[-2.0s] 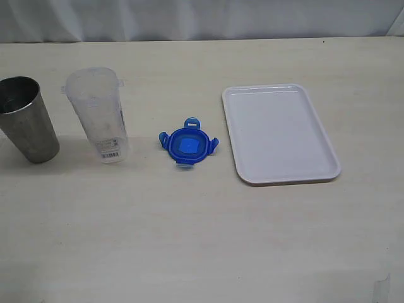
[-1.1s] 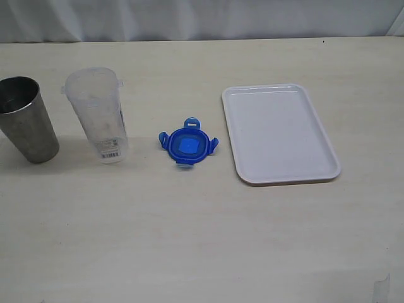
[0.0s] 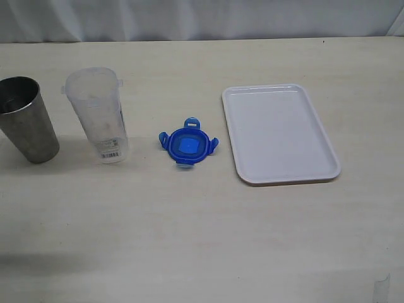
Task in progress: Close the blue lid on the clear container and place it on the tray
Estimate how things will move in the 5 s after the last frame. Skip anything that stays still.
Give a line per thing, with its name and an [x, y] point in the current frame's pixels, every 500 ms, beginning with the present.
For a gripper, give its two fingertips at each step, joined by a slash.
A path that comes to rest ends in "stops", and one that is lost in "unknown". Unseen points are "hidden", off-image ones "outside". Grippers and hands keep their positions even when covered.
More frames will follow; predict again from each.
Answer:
black robot gripper: outside [18, 103]/[0, 79] [34, 107]/[2, 85] [46, 113]/[9, 90] [55, 112]/[16, 90] [61, 115]/[21, 91] [62, 104]/[24, 83] [64, 112]/[25, 88] [63, 112]/[24, 89] [58, 112]/[19, 89] [59, 109]/[20, 86]

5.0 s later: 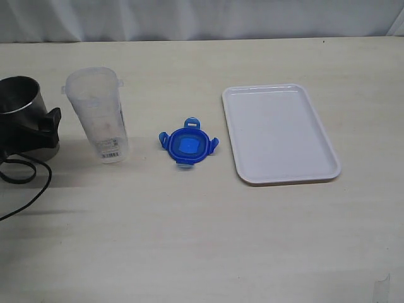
stainless steel cup: [27, 118] [27, 118] [27, 118] [27, 118] [27, 118] [26, 117] [35, 119] [31, 76] [42, 27] [52, 10] [51, 12]
black robot gripper: [59, 109]/[20, 86] [58, 107]/[19, 86] [57, 107]/[19, 86] [57, 107]/[19, 86] [57, 107]/[19, 86] [50, 107]/[20, 91] [62, 110]/[32, 93] [60, 67]/[29, 55] [76, 20]/[42, 16] [89, 6]/[55, 0] [86, 10]/[52, 0]

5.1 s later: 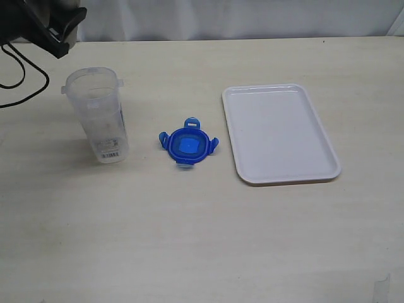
stainless steel cup: [50, 13] [50, 19] [52, 21] [52, 22] [54, 25] [56, 28] [57, 29] [57, 30] [57, 30] [56, 28] [49, 23]
black robot gripper: [85, 10]/[52, 0] [83, 23]/[50, 4] [84, 27]/[53, 6] [85, 30]/[54, 8] [80, 40]/[58, 10] [75, 48]/[62, 13] [74, 50]/[63, 15] [73, 51]/[64, 15] [72, 52]/[64, 16] [75, 49]/[62, 14] [80, 25]/[49, 6]

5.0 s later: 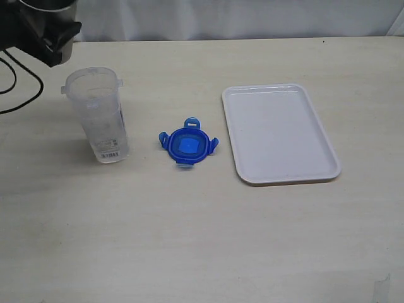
stainless steel cup: [49, 23] [54, 37] [51, 21] [45, 32] [43, 41] stops
black robot gripper: [80, 25]/[49, 6] [81, 32]/[49, 18] [75, 16]/[46, 4] [67, 25]/[39, 14] [64, 34]/[37, 22] [65, 35]/[38, 23] [68, 33]/[37, 20] [73, 44]/[38, 23] [71, 44]/[33, 21] [57, 38]/[19, 17] [45, 33]/[8, 14]

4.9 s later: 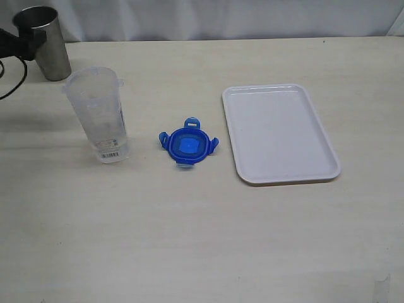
black robot gripper: [45, 33]/[8, 14] outside [7, 100]/[0, 87] [14, 91]/[0, 78] [13, 88]/[0, 76] outside [135, 71]/[131, 61] [238, 127]/[237, 99] [250, 146]/[250, 112] [232, 151]/[232, 117] [215, 157]/[215, 122]

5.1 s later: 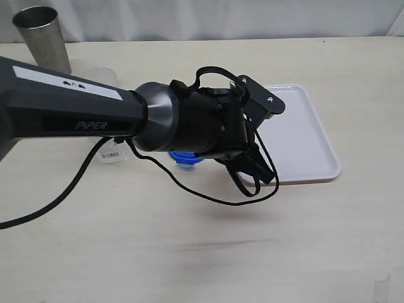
blue clip lid: [189, 144] [189, 144] [189, 144] [189, 144] [189, 142] [189, 138] [186, 111] [183, 84] [176, 62] [151, 62] [126, 63]
black robot gripper: [211, 158]/[211, 123] [200, 159]/[202, 124] [192, 159]/[196, 125] [189, 158]/[193, 126] [188, 156]/[192, 126] [188, 152]/[192, 125] [184, 125]/[189, 95] [180, 98]/[186, 65] [173, 76]/[177, 42] [152, 71]/[148, 44] [132, 67]/[119, 45]

